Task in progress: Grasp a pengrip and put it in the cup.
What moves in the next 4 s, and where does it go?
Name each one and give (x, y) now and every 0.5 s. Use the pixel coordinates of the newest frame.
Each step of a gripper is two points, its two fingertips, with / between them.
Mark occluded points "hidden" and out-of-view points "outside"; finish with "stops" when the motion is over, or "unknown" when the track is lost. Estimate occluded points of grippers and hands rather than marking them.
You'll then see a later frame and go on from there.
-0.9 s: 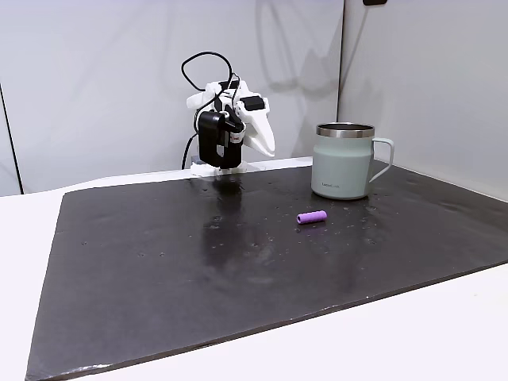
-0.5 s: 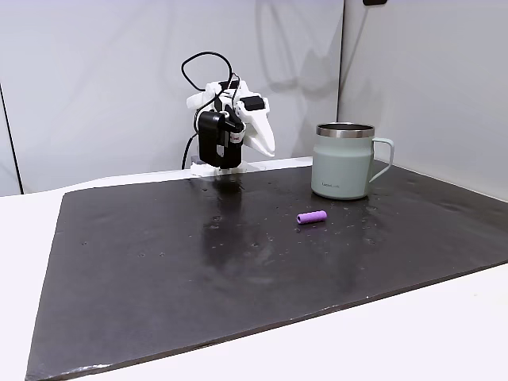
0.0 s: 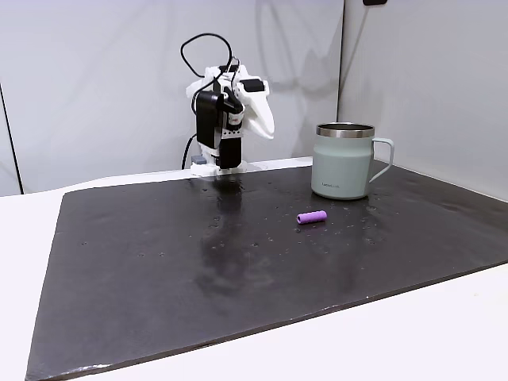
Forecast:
purple pen grip: (312, 217) (312, 217) (312, 217) (312, 217) (312, 217) (310, 210) (308, 147) (314, 85) (339, 83)
white robot gripper: (272, 133)/(271, 139) (293, 96)/(284, 114) (299, 127)/(292, 132) (307, 175)/(299, 170) (315, 217)/(306, 207) (315, 219)/(308, 212) (310, 151)/(307, 149) (317, 87)/(312, 88) (344, 84)/(335, 84)

